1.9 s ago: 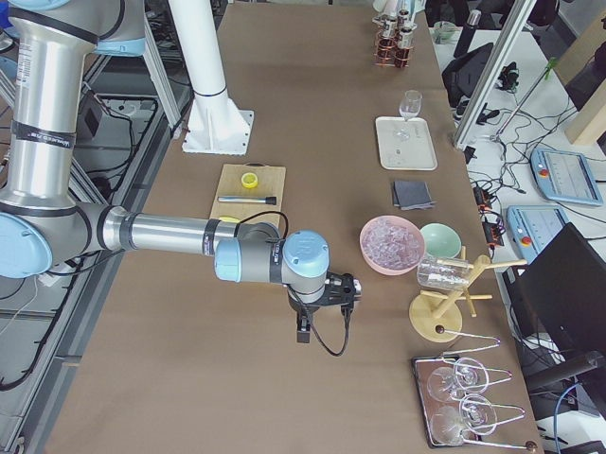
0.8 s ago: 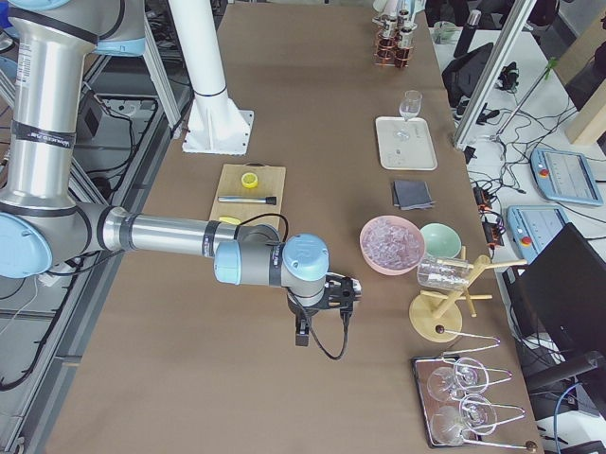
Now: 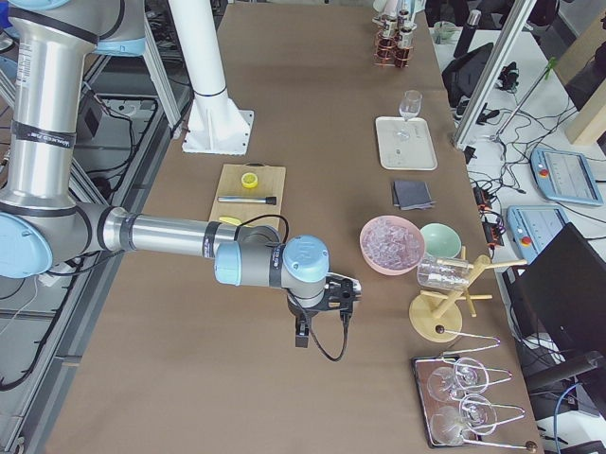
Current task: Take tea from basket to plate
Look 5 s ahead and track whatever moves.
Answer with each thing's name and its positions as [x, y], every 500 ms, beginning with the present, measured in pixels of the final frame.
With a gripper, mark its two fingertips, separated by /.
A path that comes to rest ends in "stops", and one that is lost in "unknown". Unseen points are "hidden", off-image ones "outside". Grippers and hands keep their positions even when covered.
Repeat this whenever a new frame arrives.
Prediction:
robot's left gripper: [328, 1]/[327, 8] [328, 1]/[327, 8] [328, 1]/[327, 8] [328, 1]/[327, 8] [328, 1]/[327, 8] [328, 1]/[327, 8] [328, 1]/[327, 8] outside/[343, 5] outside outside outside
robot's right gripper: [306, 305]/[303, 339] [306, 305]/[303, 339] [306, 305]/[303, 339] [306, 305]/[303, 339] [307, 303]/[305, 337] [311, 296]/[310, 331] [322, 280]/[325, 313] [337, 255]/[346, 287] [347, 216]/[360, 244] [346, 179]/[365, 201] [342, 161]/[365, 177]

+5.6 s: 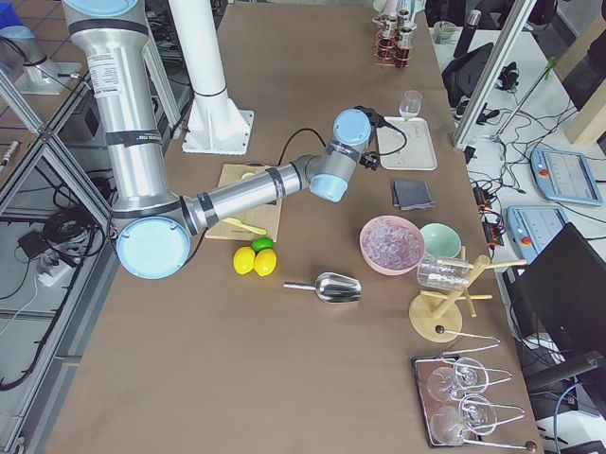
tea bottle with white cap: [403, 45] [403, 45] [403, 45] [399, 44] [385, 40] [372, 38] [360, 50] [348, 62] [343, 82] [338, 102] [337, 115]
copper wire bottle basket: [393, 44] [393, 44] [393, 44] [389, 43] [376, 38] [363, 35] [348, 47] [333, 58] [328, 78] [323, 98] [322, 111]
robot's left gripper: outside outside [395, 2]/outside [400, 2]/[407, 0] outside outside outside [347, 10]/[352, 8] [333, 33]/[339, 32] [328, 55]/[334, 54] [324, 65]/[330, 64]
robot's right gripper: [341, 153]/[366, 166] [339, 154]/[366, 164] [339, 154]/[366, 162] [338, 149]/[365, 157] [333, 134]/[358, 144] [323, 115]/[348, 123] [318, 113]/[343, 116] [312, 120]/[337, 122] [311, 123]/[336, 125] stops

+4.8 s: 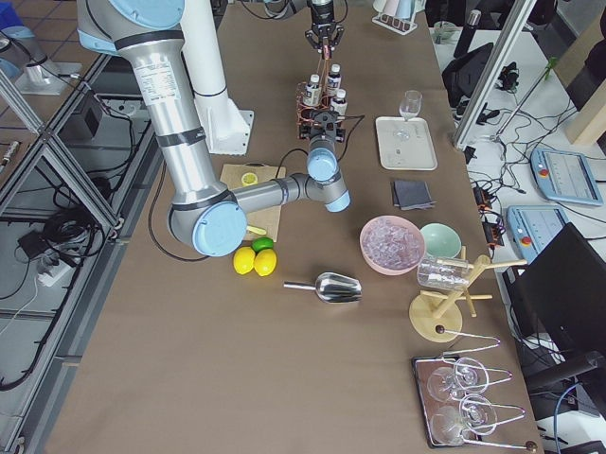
copper wire bottle basket: [321, 109] [323, 113] [324, 117] [321, 119] [318, 120] [319, 121] stops
robot's left gripper: [325, 61]/[331, 60] [324, 67]/[330, 67] [326, 71]/[332, 71] [326, 74]/[332, 73] stops
robot's right gripper: [310, 125]/[335, 127] [310, 125]/[335, 127] [310, 125]/[335, 127] [311, 123]/[336, 125] [317, 116]/[341, 118] [326, 111]/[349, 115] [328, 108]/[351, 112] [325, 106]/[347, 110] [329, 105]/[342, 108] [332, 106]/[340, 107] [337, 96]/[346, 98]

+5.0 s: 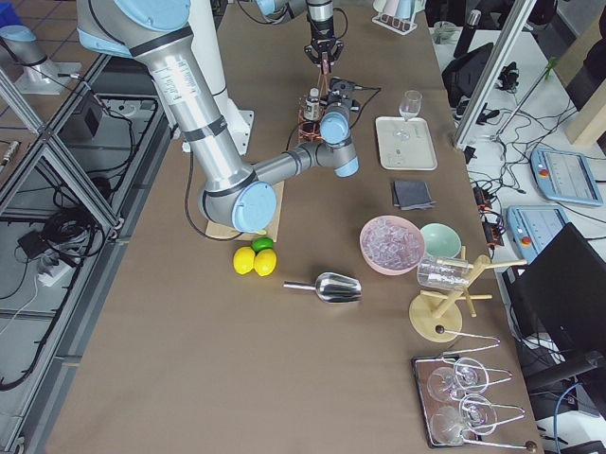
copper wire bottle basket: [322, 124] [323, 124] [324, 124] [327, 115] [331, 103] [336, 92] [347, 75] [357, 59] [368, 45] [378, 46] [384, 46]
robot's left gripper: [324, 76]/[330, 75] [324, 76]/[330, 75] [324, 76]/[330, 76] [325, 74]/[331, 73] [335, 57]/[341, 56] [336, 41]/[342, 40] [345, 24]/[351, 23] [361, 7]/[366, 7] outside [385, 0]/outside [392, 4]/[397, 3]
robot's right gripper: [338, 96]/[346, 97] [348, 68]/[357, 70] [361, 50]/[371, 53] [391, 69]/[401, 71] [416, 97]/[424, 101] [415, 108]/[422, 111] [414, 109]/[420, 113] [410, 112]/[417, 116] [407, 112]/[414, 117] [407, 114]/[414, 119] [408, 112]/[424, 126]

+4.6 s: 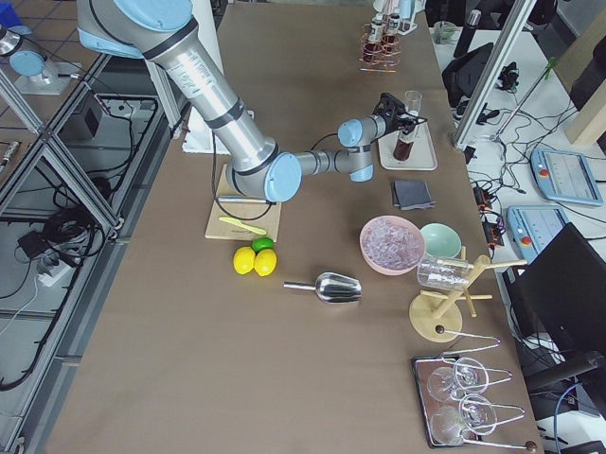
robot's left gripper: [388, 2]/[393, 2] [393, 4]/[398, 3] [395, 3]/[400, 2] [394, 2]/[400, 2] outside outside outside outside outside/[330, 1] outside outside
robot's right gripper: [406, 113]/[416, 120] [410, 111]/[427, 126] [409, 116]/[427, 130] [405, 136]/[422, 152] [395, 165]/[408, 186] [390, 196]/[392, 222] [369, 245]/[362, 271] [340, 292]/[334, 322] [327, 310]/[322, 343] [328, 313]/[323, 345] [325, 316]/[320, 348]

